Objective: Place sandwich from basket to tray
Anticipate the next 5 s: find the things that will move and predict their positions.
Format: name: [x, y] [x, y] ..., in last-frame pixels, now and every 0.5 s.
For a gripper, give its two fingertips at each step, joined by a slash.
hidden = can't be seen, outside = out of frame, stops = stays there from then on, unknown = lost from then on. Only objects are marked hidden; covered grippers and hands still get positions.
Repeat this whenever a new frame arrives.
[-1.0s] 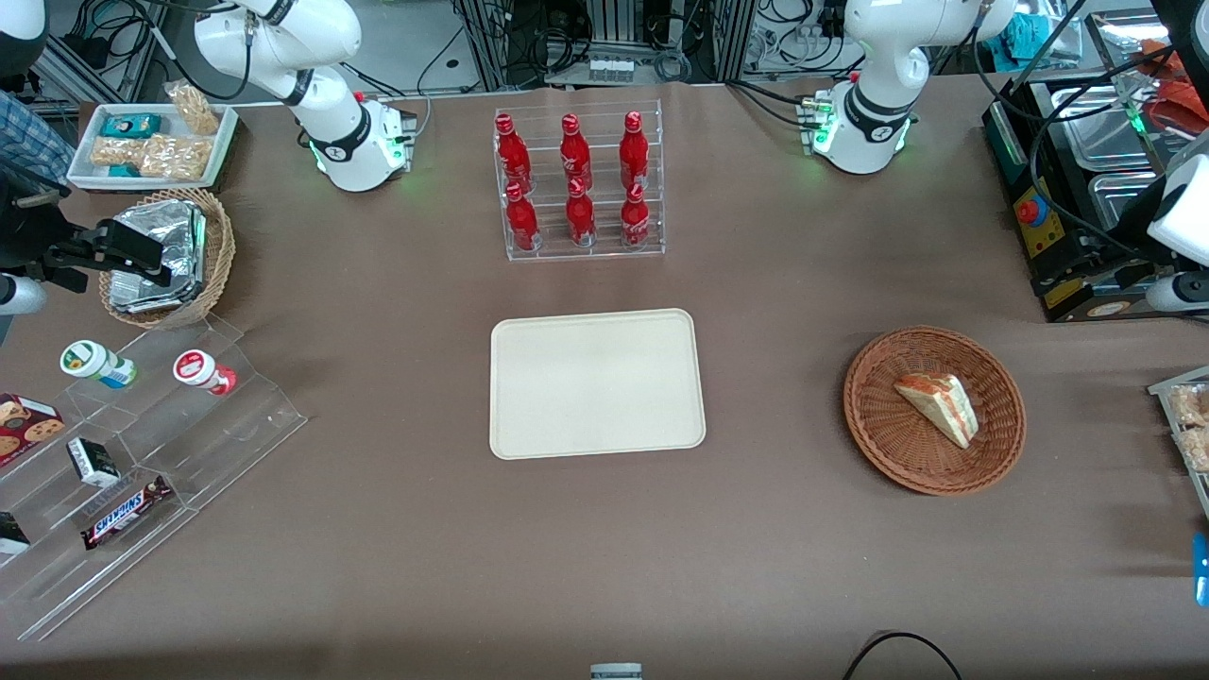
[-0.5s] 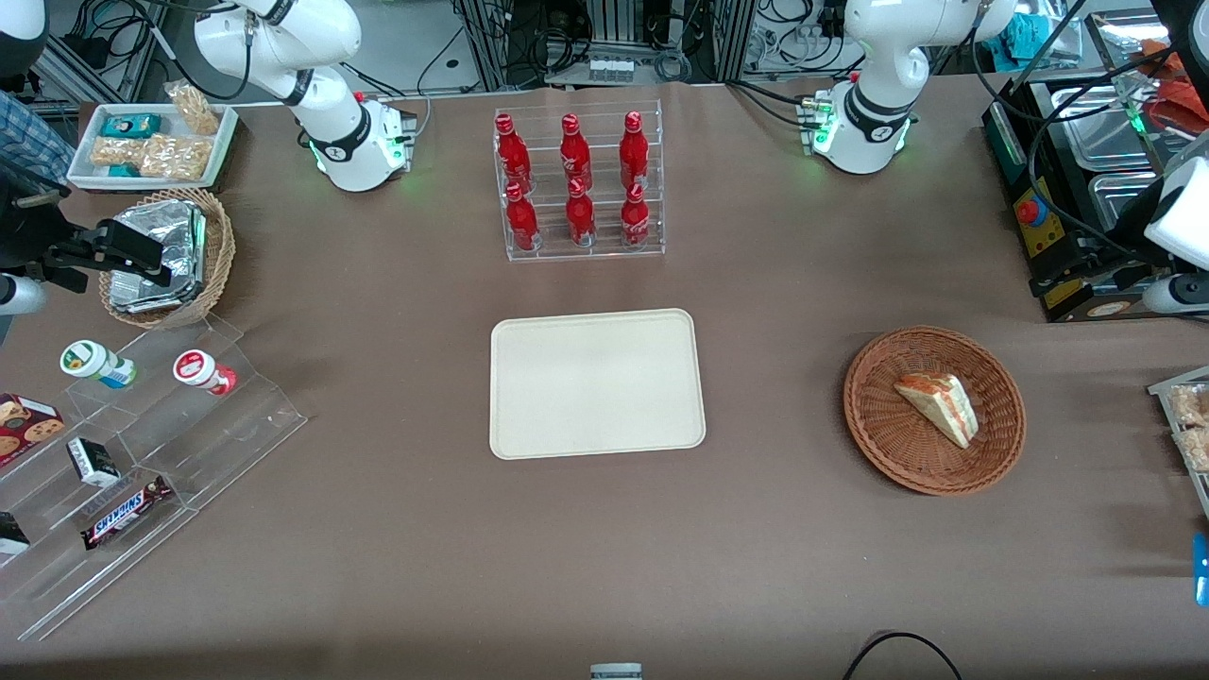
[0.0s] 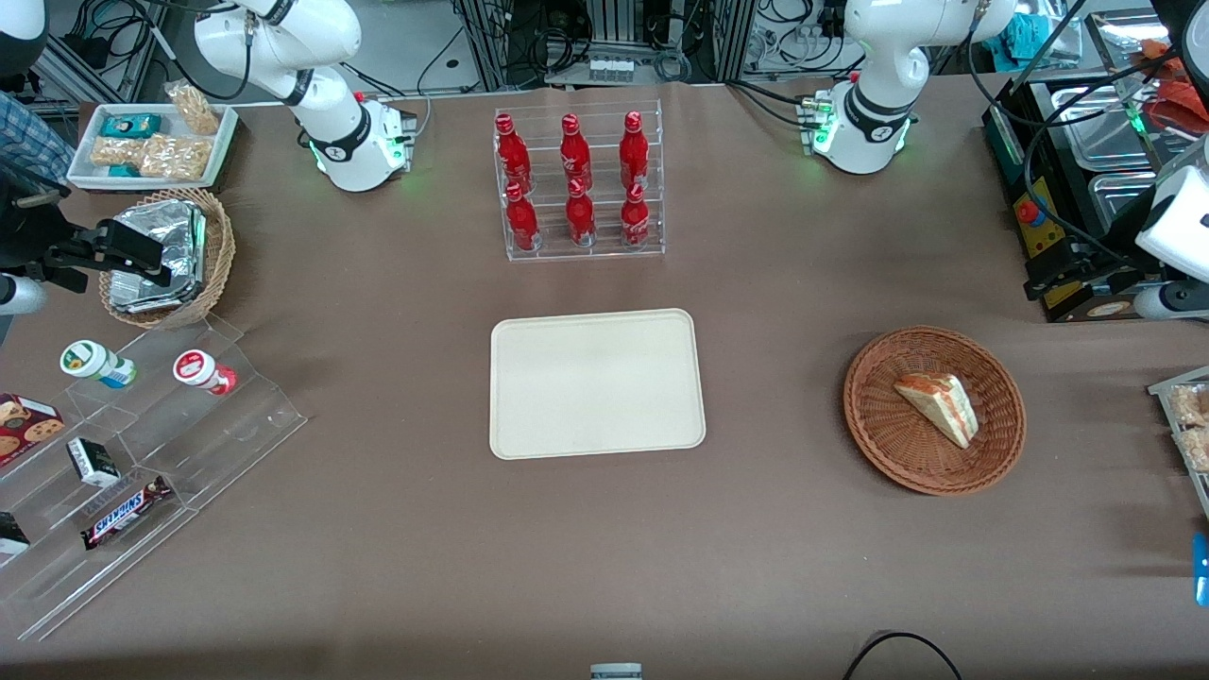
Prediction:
triangular sandwich: [941, 406] [941, 406] [941, 406] [941, 406] [941, 406] [941, 406] [929, 396] [835, 395] [676, 385] [604, 380] [594, 380]
gripper: [1031, 293]/[1108, 286] [1020, 292]/[1094, 285] [970, 344]/[1033, 338] [955, 388]/[1006, 371] [950, 411]/[981, 373] [926, 417]/[947, 383] [920, 386]/[927, 378] [827, 368]/[835, 365] [674, 359]/[682, 358] [602, 356]/[610, 354] [579, 360]/[593, 358]

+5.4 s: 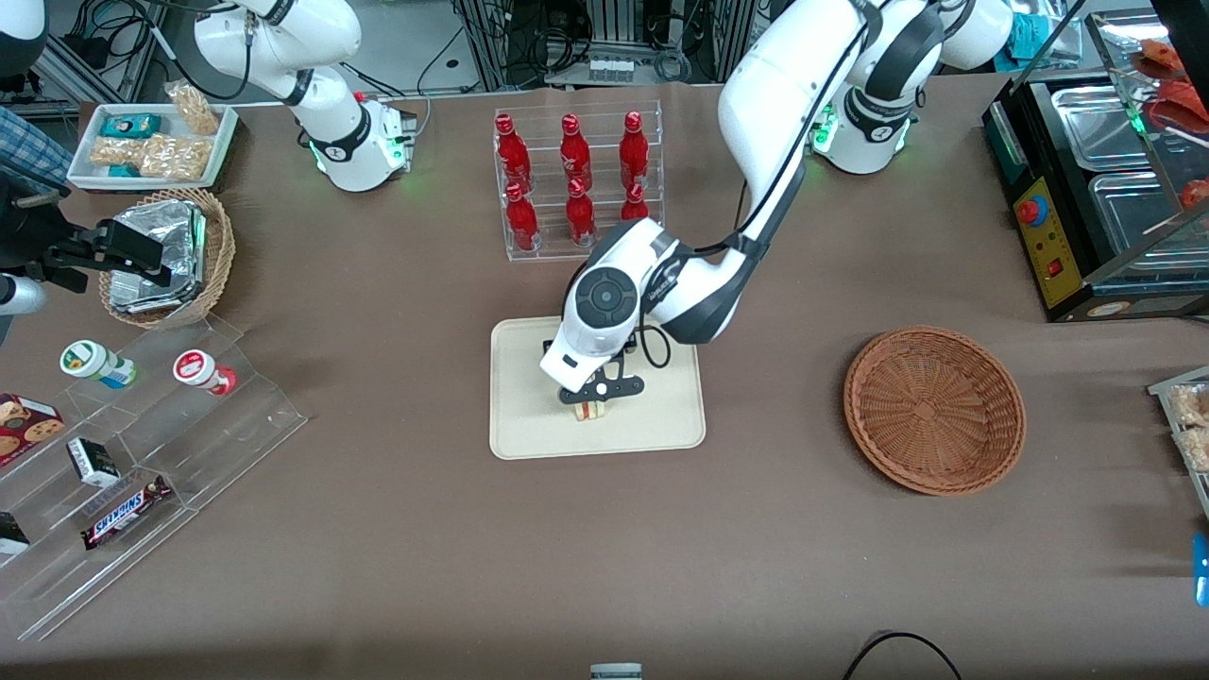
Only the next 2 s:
gripper: [564, 362]/[608, 355] [630, 370]/[686, 359] [751, 370]/[810, 361] [838, 331]/[903, 325] [915, 292]/[988, 289]

